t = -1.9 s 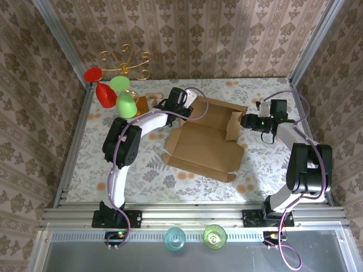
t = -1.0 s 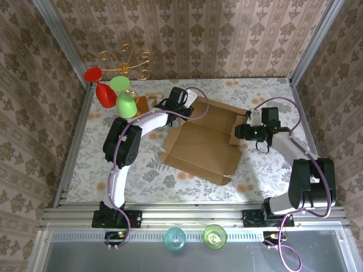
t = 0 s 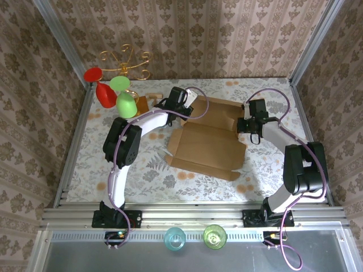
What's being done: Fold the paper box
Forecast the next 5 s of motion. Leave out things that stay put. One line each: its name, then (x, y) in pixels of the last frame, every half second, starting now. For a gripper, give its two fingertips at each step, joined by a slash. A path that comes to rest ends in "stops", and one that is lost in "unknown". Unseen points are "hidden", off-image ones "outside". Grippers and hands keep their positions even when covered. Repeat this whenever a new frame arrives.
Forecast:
brown cardboard box: (208, 137) (210, 136) (212, 136) (214, 135) (215, 135) (215, 134) (215, 134) (214, 135) (213, 135) (213, 135) (213, 129)
robot's left gripper: (188, 108)/(189, 108) (188, 107)/(189, 108) (190, 108)/(191, 108) (190, 108)/(191, 109) (190, 108)/(191, 109) (191, 107)/(192, 108) (189, 107)/(193, 109) (189, 107)/(190, 108) (183, 107)/(192, 112) (184, 108)/(196, 111) (169, 105)/(180, 102)
robot's right gripper: (240, 125)/(241, 125) (243, 124)/(243, 124) (245, 123)/(246, 123) (245, 121)/(248, 122) (243, 118)/(249, 118) (248, 117)/(249, 117) (248, 118)/(249, 118) (247, 119)/(247, 119) (246, 121)/(247, 121) (246, 122)/(247, 122) (248, 124)/(249, 124)

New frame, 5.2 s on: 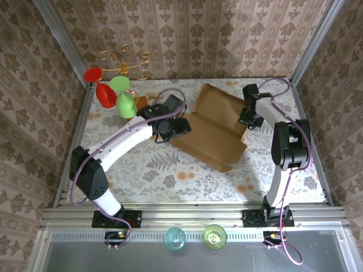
brown cardboard box: (213, 127) (212, 123) (212, 119) (213, 114) (205, 116) (204, 125) (199, 131) (197, 135) (196, 137) (197, 136) (205, 135)
robot's left gripper: (172, 136)/(186, 130) (183, 151)/(193, 141) (188, 139)/(188, 139) (181, 122)/(182, 122) (174, 104)/(175, 104) (187, 95)/(187, 95) (199, 102)/(199, 102) (198, 106)/(198, 106) (199, 108)/(199, 108) (200, 108)/(200, 108) (188, 96)/(196, 110)
robot's right gripper: (249, 124)/(250, 125) (249, 127)/(249, 127) (247, 131)/(249, 133) (237, 130)/(250, 140) (239, 123)/(247, 132) (242, 103)/(248, 110) (245, 97)/(251, 104) (237, 119)/(251, 114) (231, 119)/(241, 113) (229, 118)/(234, 114) (239, 117)/(239, 117)

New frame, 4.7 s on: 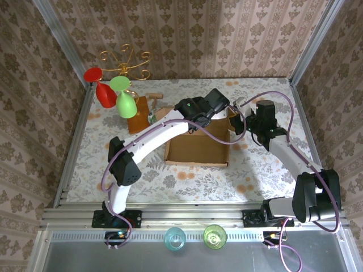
brown cardboard box: (197, 135) (209, 134) (213, 134) (215, 133) (215, 131) (216, 126) (216, 121) (216, 122) (215, 129) (215, 134) (216, 136)
robot's left gripper: (200, 107)/(200, 110) (168, 98)/(178, 108) (166, 114)/(174, 119) (173, 110)/(182, 115) (180, 110)/(185, 113) (189, 109)/(189, 109) (191, 99)/(191, 99) (187, 101)/(188, 101) (186, 107)/(186, 107) (187, 113)/(187, 113) (188, 117)/(188, 117)
robot's right gripper: (230, 116)/(230, 116) (243, 118)/(243, 118) (248, 121)/(248, 121) (250, 121)/(251, 121) (250, 121)/(251, 120) (251, 118)/(251, 118) (252, 114)/(253, 114) (246, 113)/(247, 113) (245, 116)/(246, 116) (247, 122)/(249, 122) (248, 126)/(252, 128)

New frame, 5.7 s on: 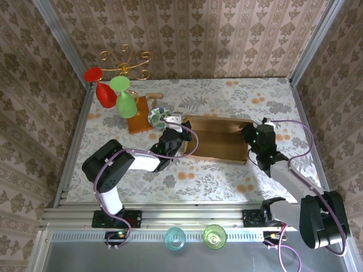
brown cardboard box: (217, 139) (217, 139) (217, 139) (217, 138) (217, 137) (219, 134) (221, 131) (223, 132) (222, 136) (222, 139) (221, 139)
robot's left gripper: (188, 119)/(188, 119) (188, 120)/(188, 120) (188, 122)/(188, 122) (188, 122)/(189, 122) (189, 122)/(189, 122) (186, 127)/(193, 127) (182, 140)/(191, 140) (174, 129)/(182, 126) (186, 142)/(194, 139) (191, 142)/(196, 140) (191, 142)/(195, 141)
robot's right gripper: (246, 127)/(249, 129) (245, 129)/(249, 131) (246, 131)/(254, 137) (252, 135)/(256, 145) (229, 117)/(229, 128) (229, 120)/(229, 121) (231, 130)/(231, 130) (234, 139)/(234, 140) (236, 150)/(236, 151) stops

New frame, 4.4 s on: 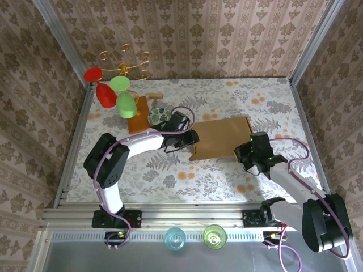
brown cardboard box: (222, 139) (221, 139) (222, 139) (222, 139) (219, 140) (213, 140) (211, 139) (211, 137) (212, 134) (214, 132) (214, 135)
robot's left gripper: (190, 142)/(197, 140) (191, 142)/(195, 140) (193, 142)/(195, 141) (193, 143)/(195, 142) (191, 142)/(192, 142) (181, 142)/(182, 142) (180, 139)/(181, 139) (181, 138)/(181, 138) (170, 123)/(175, 119) (165, 132)/(174, 137) (170, 131)/(179, 136)
robot's right gripper: (235, 152)/(235, 152) (234, 152)/(235, 153) (235, 153)/(235, 153) (235, 153)/(235, 154) (235, 144)/(242, 155) (245, 127)/(258, 139) (237, 131)/(243, 147) (236, 131)/(239, 143) (238, 130)/(239, 141) (241, 130)/(241, 141) (243, 136)/(242, 146)

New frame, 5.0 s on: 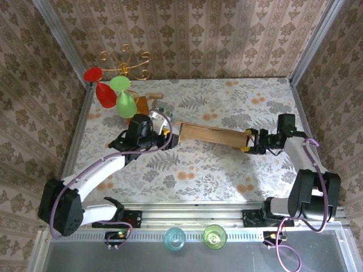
robot's left gripper: (169, 131)/(178, 136) (175, 126)/(184, 128) (182, 120)/(187, 121) (186, 121)/(186, 121) (186, 121)/(186, 121) (183, 127)/(184, 127) (180, 129)/(180, 129) (178, 131)/(178, 131) stops
robot's right gripper: (243, 136)/(241, 146) (243, 135)/(242, 145) (243, 134)/(242, 144) (244, 134)/(242, 144) (245, 132)/(242, 145) (245, 131)/(242, 146) (244, 129)/(242, 145) (246, 126)/(244, 142) (260, 116)/(261, 129) (246, 111)/(256, 112) (243, 114)/(250, 112)

